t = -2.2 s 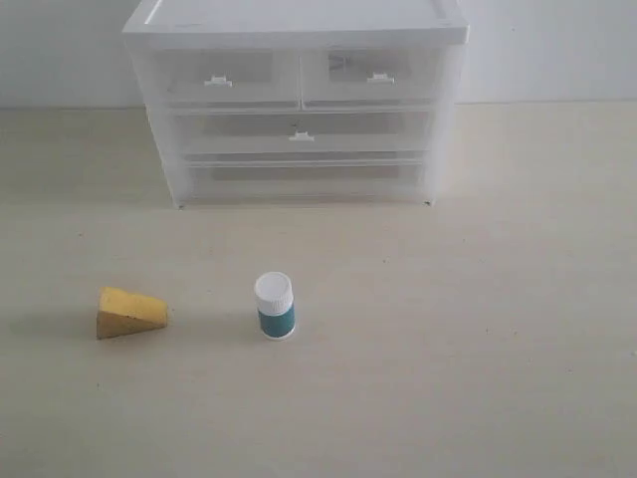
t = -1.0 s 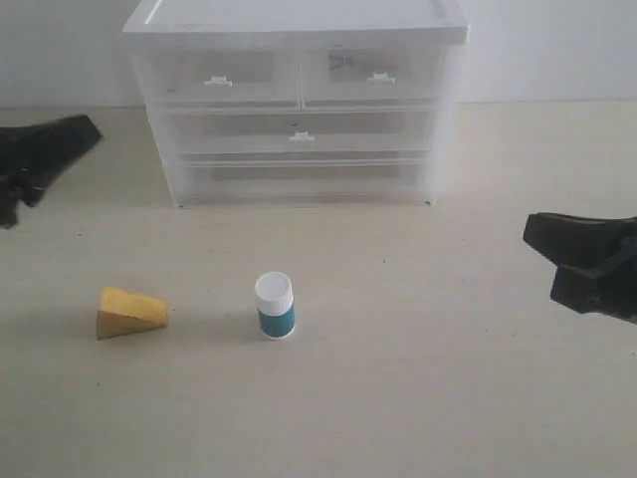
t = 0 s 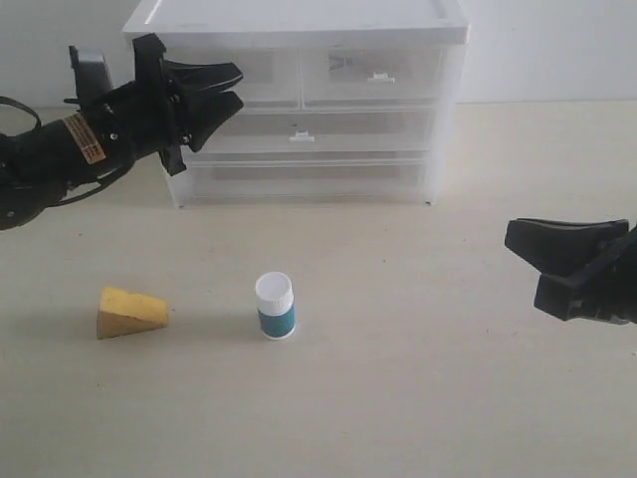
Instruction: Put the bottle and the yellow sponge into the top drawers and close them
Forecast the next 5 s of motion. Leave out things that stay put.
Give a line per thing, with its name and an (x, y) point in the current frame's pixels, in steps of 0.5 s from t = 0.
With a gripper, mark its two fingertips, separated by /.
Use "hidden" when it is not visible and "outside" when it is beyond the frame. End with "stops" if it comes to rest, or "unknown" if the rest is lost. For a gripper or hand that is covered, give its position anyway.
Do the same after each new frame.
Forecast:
yellow sponge wedge: (130, 313) (130, 313) (130, 313) (130, 313) (130, 313) (130, 313) hidden (130, 313) (109, 351) (146, 228) (203, 120)
small clear plastic drawer: (225, 75) (219, 94) (212, 113) (207, 129) (206, 131) (206, 132) stops
robot's left gripper: (234, 128)/(232, 99) (216, 125)/(216, 102) (214, 134)/(214, 130) (207, 213)/(209, 208) (240, 316)/(248, 310) (45, 155)/(47, 157) outside stops
robot's right gripper: (512, 257)/(514, 257) (511, 257)/(513, 256) (511, 256)/(513, 256) (512, 256)/(513, 255) (471, 270)/(473, 269) (241, 353)/(249, 344) (23, 456)/(104, 345) (57, 407)/(119, 313) (81, 378)/(111, 344) (153, 57)/(203, 35) (135, 123)/(237, 86)

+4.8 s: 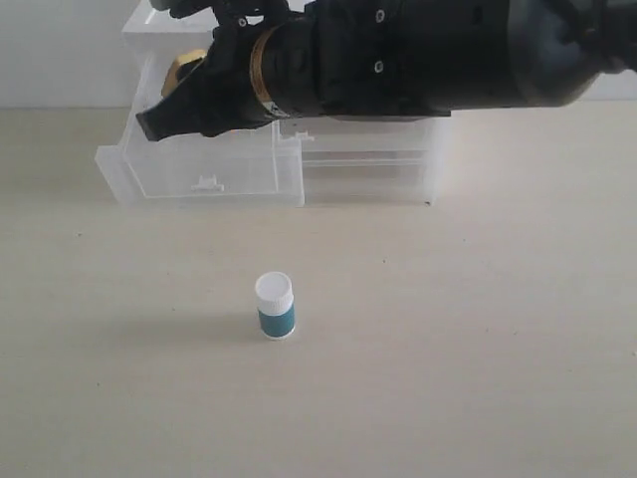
yellow sponge wedge: (197, 80) (211, 181) hidden (207, 86) (210, 92) (211, 87) (210, 74) stops
small clear plastic drawer: (206, 132) (206, 141) (206, 137) (213, 96) (214, 88) (217, 84) (225, 75) stops
small clear plastic drawer: hidden hidden (371, 73) hidden (371, 73) (371, 73) (371, 73) (371, 73) (371, 73) (371, 73) (380, 95)
robot's right gripper: (172, 128)/(215, 110) (116, 147)/(126, 141) (165, 236)/(165, 236) (206, 127)/(206, 127) (219, 82)/(219, 82) (144, 129)/(144, 129) (232, 93)/(232, 93) (356, 78)/(356, 78) (376, 108)/(383, 149) (370, 103)/(371, 117) (368, 162)/(368, 164)

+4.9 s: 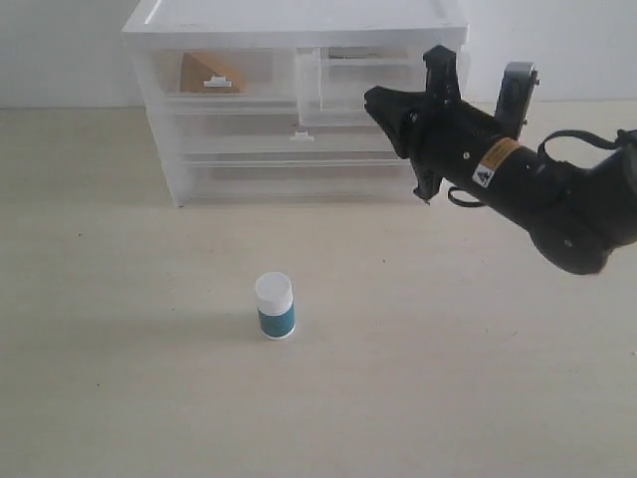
white bottle with teal label: (275, 306) (275, 306) (275, 306) (271, 311) (254, 340) (346, 96) (354, 108) (364, 150) (368, 167) (344, 174) (337, 178)
small clear plastic drawer: (377, 85) (387, 129) (385, 139) (385, 139) (385, 139) (385, 139) (385, 139) (385, 139) (385, 139) (379, 143) (372, 145)
robot's right gripper: (366, 134)/(366, 136) (367, 202)/(376, 214) (276, 368)/(328, 332) (252, 376)/(303, 311) (224, 414)/(247, 375) (357, 108)/(389, 48) (371, 152)/(374, 106) (385, 138)/(401, 53) (393, 178)/(396, 172) (377, 184)/(379, 180) (313, 164)/(315, 161)

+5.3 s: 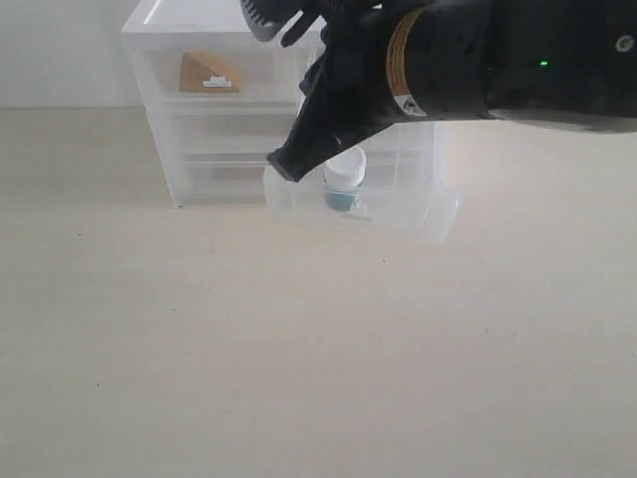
white bottle with teal label: (343, 178) (343, 178) (343, 184) hidden hidden hidden hidden (364, 107) (365, 78) (362, 66) (362, 66)
small clear plastic drawer: (367, 146) (367, 146) (367, 146) (368, 141) (369, 135) (372, 127) (378, 117) (384, 107) (375, 81) (371, 73) (371, 73)
robot's right gripper: (299, 119)/(302, 116) (327, 203)/(327, 203) (363, 141)/(363, 141) (340, 247)/(340, 247) (332, 185)/(332, 185) (392, 205)/(392, 205) (411, 200)/(411, 200) (398, 153)/(398, 153) (380, 95)/(380, 95) (407, 123)/(407, 123) (573, 266)/(573, 266)

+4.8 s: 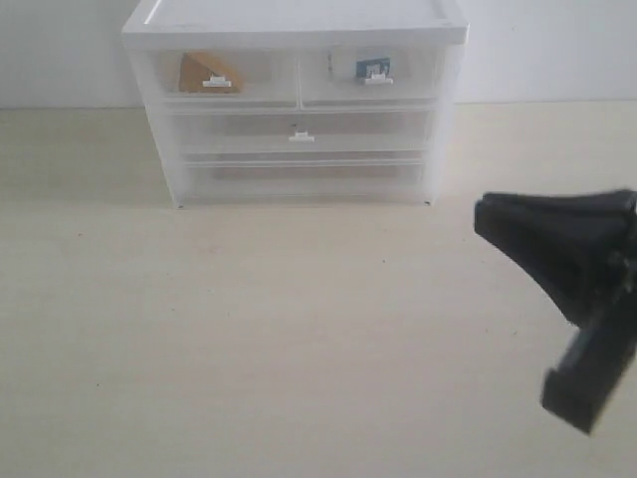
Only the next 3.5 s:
robot's right gripper: (479, 241)/(479, 241) (600, 313)/(600, 313) outside outside stops

